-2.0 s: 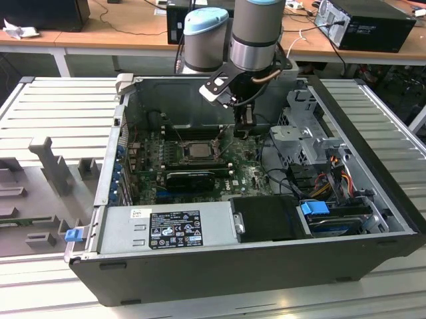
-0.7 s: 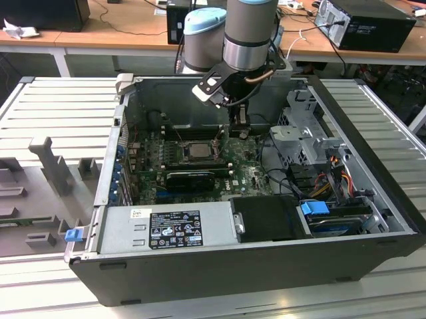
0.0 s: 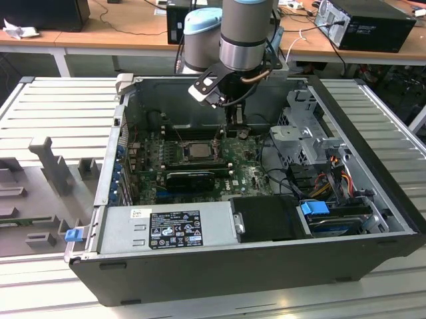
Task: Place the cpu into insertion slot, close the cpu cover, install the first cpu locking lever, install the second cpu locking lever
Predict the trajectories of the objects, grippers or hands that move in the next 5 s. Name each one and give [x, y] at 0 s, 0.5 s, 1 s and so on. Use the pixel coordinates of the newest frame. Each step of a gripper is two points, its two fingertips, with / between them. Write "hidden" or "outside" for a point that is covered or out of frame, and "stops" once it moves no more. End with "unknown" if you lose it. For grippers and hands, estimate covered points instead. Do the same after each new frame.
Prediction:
metal CPU socket cover: [218, 140] [217, 140] [216, 140] [211, 143] [201, 150] stops
gripper: [230, 138]/[230, 137] [228, 138]/[228, 137] [227, 138]/[227, 138] [224, 138]/[224, 138] [221, 140]/[221, 140] [210, 144]/[210, 144] [207, 145]/[207, 144] [203, 145]/[203, 145] [199, 145]/[199, 145] [198, 145]/[198, 145] [199, 140]/[199, 139]

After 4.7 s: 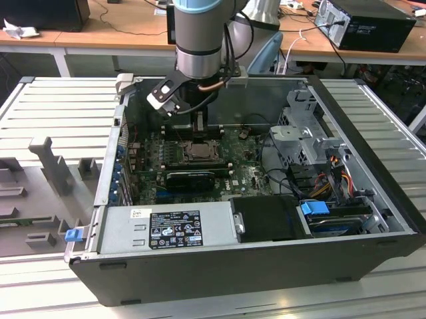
gripper: [198, 143]/[198, 143] [199, 138]/[199, 138] [199, 134]/[199, 134] [198, 134]/[198, 134] [197, 135]/[197, 135] stops

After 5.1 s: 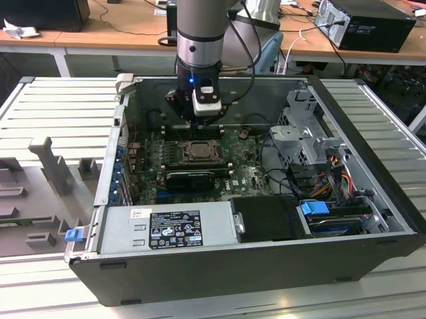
gripper: [195, 136]/[195, 136] [195, 137]/[194, 137] [194, 137]/[194, 137] [194, 137]/[194, 137] [194, 138]/[194, 138] [193, 138]/[193, 138] [189, 138]/[189, 138] [189, 138]/[189, 138] [185, 138]/[185, 138] [180, 135]/[179, 135] [176, 135]/[175, 135]

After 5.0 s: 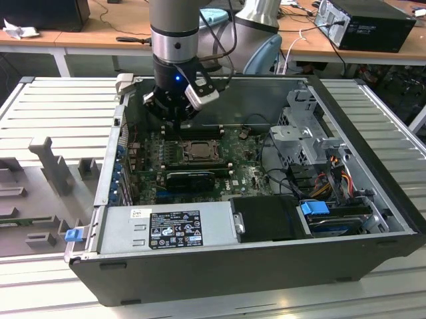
metal CPU locking lever: [176, 132] [176, 132] [176, 132] [176, 132] [176, 132] [176, 132] [188, 134] [196, 135] stops
gripper: [176, 135]/[175, 135] [168, 133]/[168, 133] [167, 131]/[167, 131] [166, 130]/[166, 130] [166, 129]/[166, 129] [169, 128]/[169, 128] [179, 128]/[179, 128] [186, 128]/[186, 128] [189, 127]/[189, 128] [190, 126]/[190, 126] [195, 129]/[195, 129]

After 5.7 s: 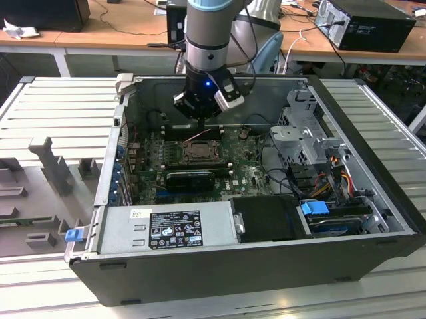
gripper: [200, 130]/[200, 130] [203, 130]/[202, 130] [204, 133]/[203, 133] [205, 135]/[205, 135] [206, 137]/[206, 137] [206, 138]/[206, 138] [206, 140]/[206, 140] [206, 141]/[206, 141] [206, 138]/[206, 138] stops

